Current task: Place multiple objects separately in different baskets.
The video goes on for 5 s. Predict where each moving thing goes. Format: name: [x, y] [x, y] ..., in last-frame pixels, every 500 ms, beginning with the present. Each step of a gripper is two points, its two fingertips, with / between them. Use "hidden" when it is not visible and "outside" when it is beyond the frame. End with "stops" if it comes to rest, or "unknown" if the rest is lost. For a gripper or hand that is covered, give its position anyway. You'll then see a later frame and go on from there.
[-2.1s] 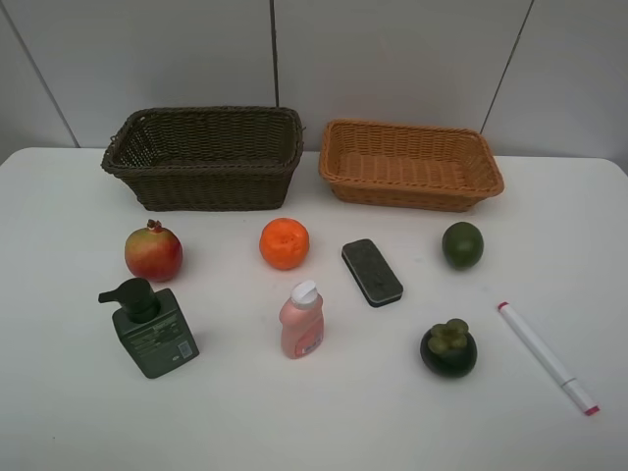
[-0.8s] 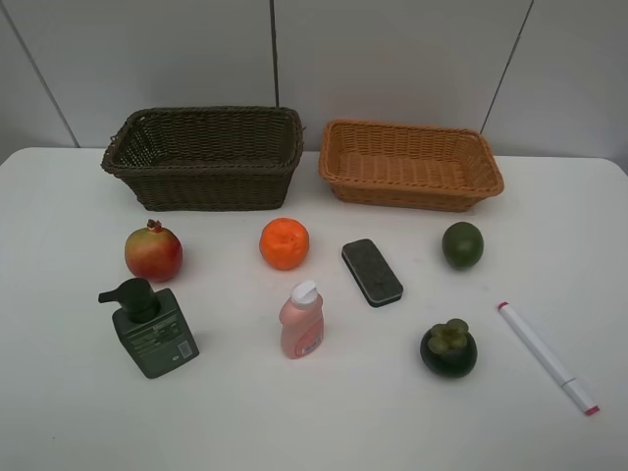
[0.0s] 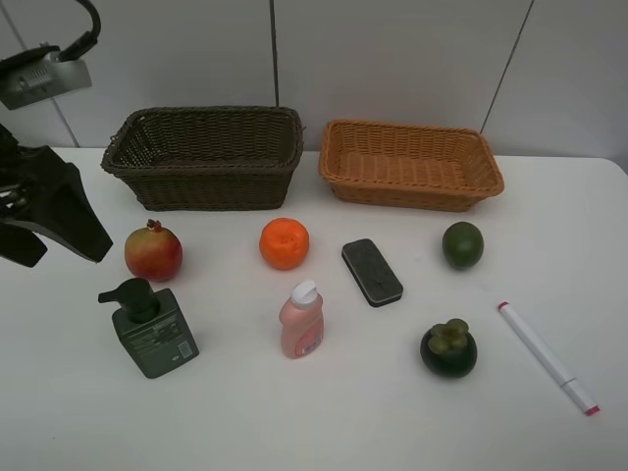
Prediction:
dark green pump bottle: [152, 330] [152, 330] [152, 330] [152, 330] [152, 330] [152, 330] [152, 330] [152, 330] [169, 252] [188, 163] [207, 83]
left gripper: [34, 264]/[101, 260] [63, 276]/[119, 280] [93, 288]/[138, 299] [122, 298]/[157, 318] [143, 305]/[175, 333] [144, 315]/[176, 349] [143, 316]/[173, 353] [146, 321]/[163, 347] [162, 248]/[179, 265] [180, 164]/[199, 172] [196, 86]/[218, 86]

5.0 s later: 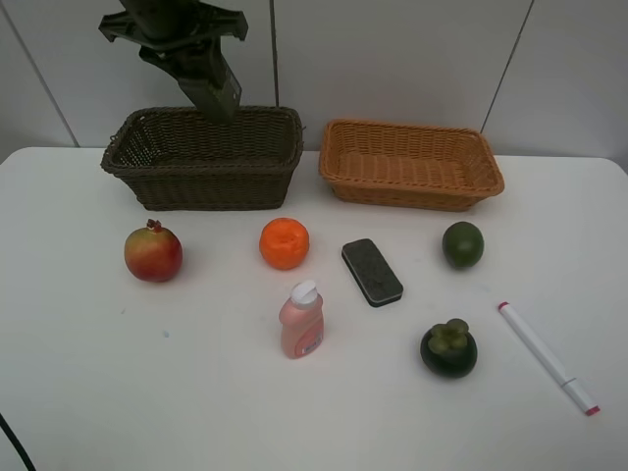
dark green pump bottle: [206, 81] [214, 106] [222, 130] [225, 138] [225, 138] [225, 138] [225, 138] [225, 138] hidden hidden hidden
pink bottle with white cap: [301, 320] [301, 320] [301, 320] [301, 320] [301, 320] [301, 320] [301, 320] [301, 320] [300, 322] [300, 324] [289, 278]
left gripper: [196, 86]/[218, 86] [188, 86]/[223, 83] [179, 86]/[228, 80] [199, 98]/[258, 94] [251, 161]/[311, 178] [282, 240]/[332, 289] [267, 275]/[313, 325] [278, 287]/[321, 335] [282, 300]/[314, 340] [287, 313]/[306, 345] [278, 271]/[295, 295]

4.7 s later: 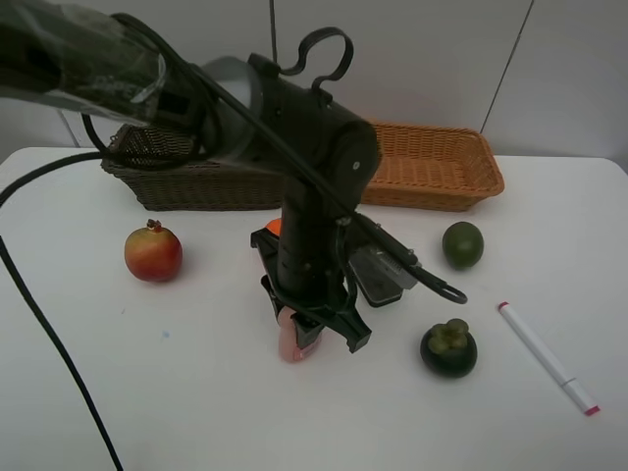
pink bottle with white cap: [299, 325] [284, 252] [268, 179] [260, 149] [262, 175] hidden hidden hidden hidden [262, 175] [262, 175]
orange: [285, 243] [285, 243] [285, 243] [285, 243] [285, 243] [285, 243] [287, 244] [289, 245] [308, 215] [331, 177] [370, 93]
left gripper: [289, 318]/[303, 347] [272, 245]/[290, 266] [255, 172]/[277, 185] [238, 132]/[271, 138] [220, 136]/[274, 135] [233, 188]/[292, 193] [252, 238]/[313, 248] [256, 254]/[315, 264] [278, 228]/[333, 234] [306, 194]/[357, 195] [346, 98]/[396, 95]

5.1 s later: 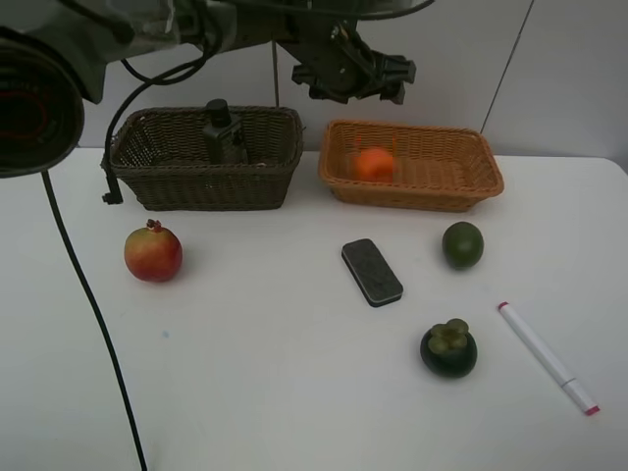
orange: [374, 167] [353, 160] stops
red pomegranate: [153, 253] [153, 253] [153, 253] [153, 253] [153, 253] [153, 253] [157, 253] [159, 253] [159, 253] [160, 244] [237, 156]
left gripper: [341, 101]/[399, 103] [327, 116]/[386, 121] [270, 128]/[335, 141] [153, 185]/[225, 201] [83, 219]/[159, 237] [89, 225]/[160, 240] [107, 247]/[173, 259] [122, 266]/[184, 276] [131, 275]/[189, 285] [135, 265]/[189, 273] [215, 176]/[271, 182]

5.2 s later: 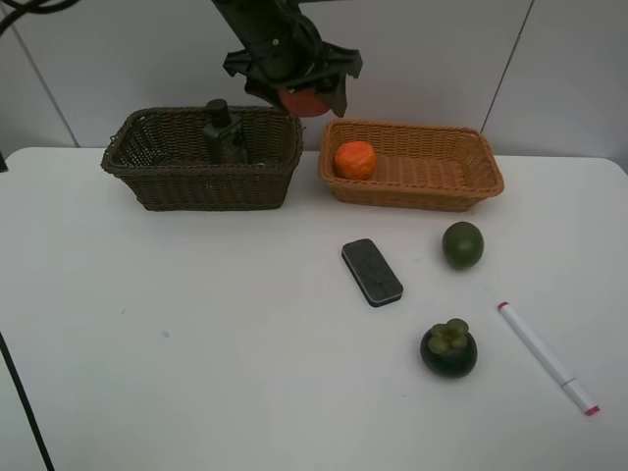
red pomegranate: [305, 92] [373, 112] [372, 161] stops
left gripper: [285, 109]/[341, 116] [351, 123]/[397, 128] [339, 128]/[396, 134] [307, 100]/[368, 101] [237, 73]/[298, 80] outside outside outside outside outside outside

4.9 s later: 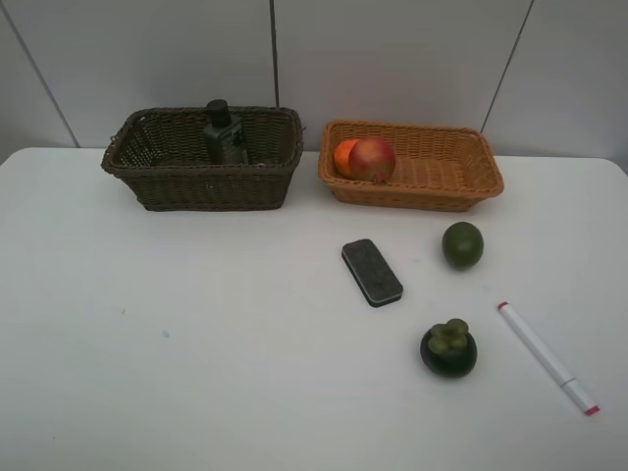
white marker with red ends: [548, 358] [548, 358] [548, 358] [548, 358] [548, 358] [548, 358] [548, 358] [546, 360] [514, 316] [451, 219] [389, 122]
right gripper: outside outside [567, 309]/[626, 316] [535, 323]/[615, 328] [517, 320]/[593, 328] [503, 338]/[576, 339] [498, 352]/[566, 350] [515, 360]/[559, 357] [505, 318]/[523, 315] [444, 224]/[460, 222] [383, 130]/[398, 128]

